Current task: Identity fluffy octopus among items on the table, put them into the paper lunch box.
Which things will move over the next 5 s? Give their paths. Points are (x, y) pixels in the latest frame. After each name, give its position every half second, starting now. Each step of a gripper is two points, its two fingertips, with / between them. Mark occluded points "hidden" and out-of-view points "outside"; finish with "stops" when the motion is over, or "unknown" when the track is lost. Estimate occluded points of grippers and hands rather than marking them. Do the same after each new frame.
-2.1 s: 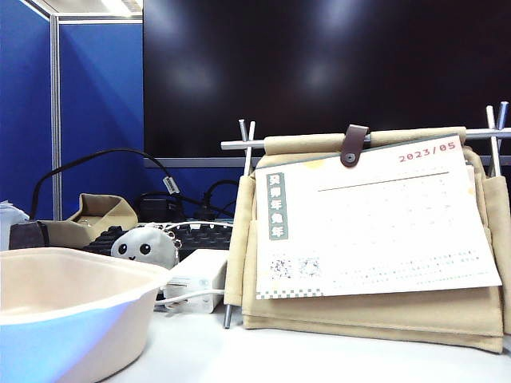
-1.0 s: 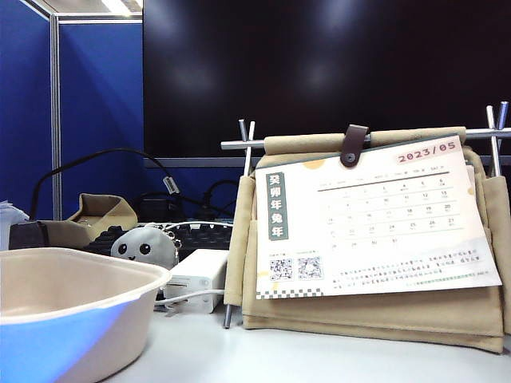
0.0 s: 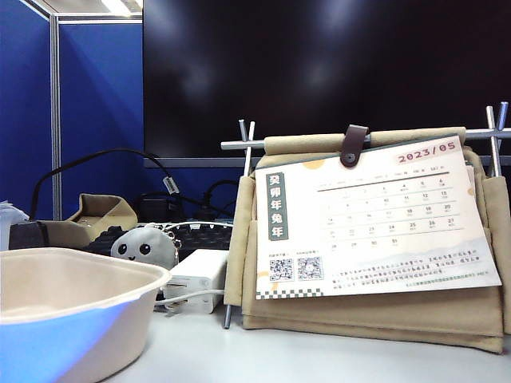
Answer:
robot's left gripper: outside outside (16, 23)/(19, 19) (47, 50)/(50, 46) (51, 67)/(54, 65) (47, 80)/(49, 78) (51, 120)/(53, 118) (103, 158)/(110, 146) (118, 192)/(127, 182) (126, 184)/(135, 175) (115, 192)/(125, 186)
robot's right gripper: outside outside outside outside/(331, 8) (197, 130)/(220, 133) (183, 126)/(207, 130) (180, 117)/(203, 121) stops

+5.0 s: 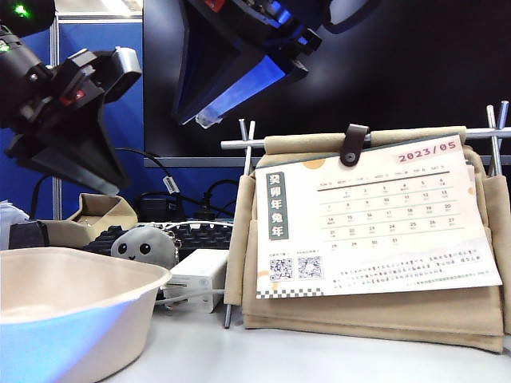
grey plush octopus keychain: (145, 263) (145, 263) (145, 263) (145, 263) (145, 264) (146, 266) (143, 266) (141, 266) (139, 251) (120, 209) (77, 204)
robot's left gripper: (114, 193)/(124, 186) (111, 193)/(134, 179) (110, 237)/(135, 223) (116, 235)/(157, 210) (122, 240)/(163, 213) (136, 261)/(180, 242) (136, 261)/(166, 250) (141, 260)/(158, 254) (140, 249)/(158, 242) (123, 204)/(141, 196) (91, 203)/(110, 193)
robot's right gripper: (178, 115)/(202, 119) (178, 115)/(202, 119) (178, 114)/(201, 119) (177, 113)/(200, 117) (175, 111)/(199, 117) (172, 107)/(196, 113) (172, 107)/(196, 113) (172, 107)/(196, 113) (172, 107)/(197, 113) (156, 100)/(182, 110) (156, 108)/(183, 120)

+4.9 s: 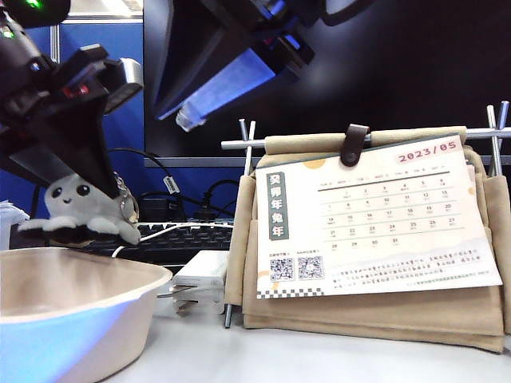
grey plush octopus keychain: (82, 210) (54, 178) (26, 175) (26, 189) (19, 243) (30, 264) (34, 285) (32, 297) stops
robot's left gripper: (94, 206)/(112, 197) (70, 166)/(90, 152) (33, 175)/(55, 160) (40, 178)/(61, 162) (18, 243)/(39, 232) (39, 234)/(61, 222) (31, 238)/(73, 216) (47, 228)/(61, 221) (109, 109)/(109, 109) outside outside
robot's right gripper: (154, 106)/(181, 118) (158, 111)/(185, 122) (143, 101)/(171, 117) (138, 97)/(167, 115) (137, 97)/(166, 115) (131, 92)/(160, 112) (131, 93)/(161, 113) (132, 93)/(160, 112) (192, 46)/(194, 47) outside outside

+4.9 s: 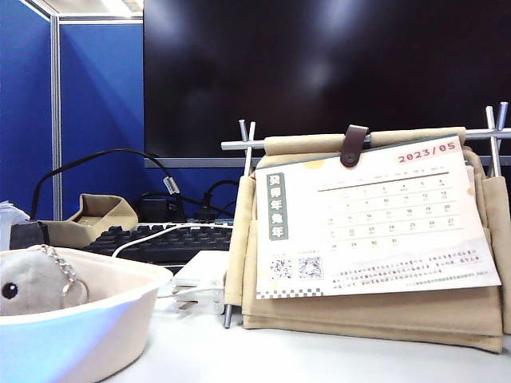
robot's right gripper: outside outside outside outside (505, 122)/(506, 122) (506, 126)/(507, 125) stops

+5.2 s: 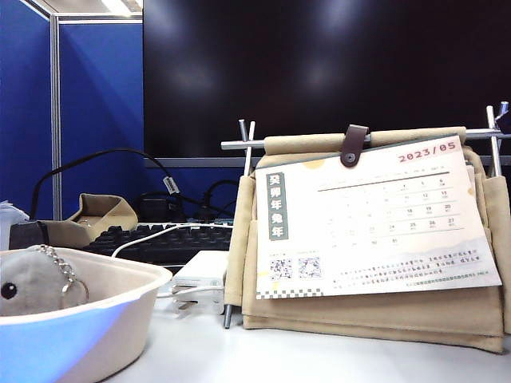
robot's right gripper: (507, 128)/(508, 128) (507, 128)/(508, 128) (507, 128)/(508, 128) (509, 125)/outside outside outside outside outside outside outside outside

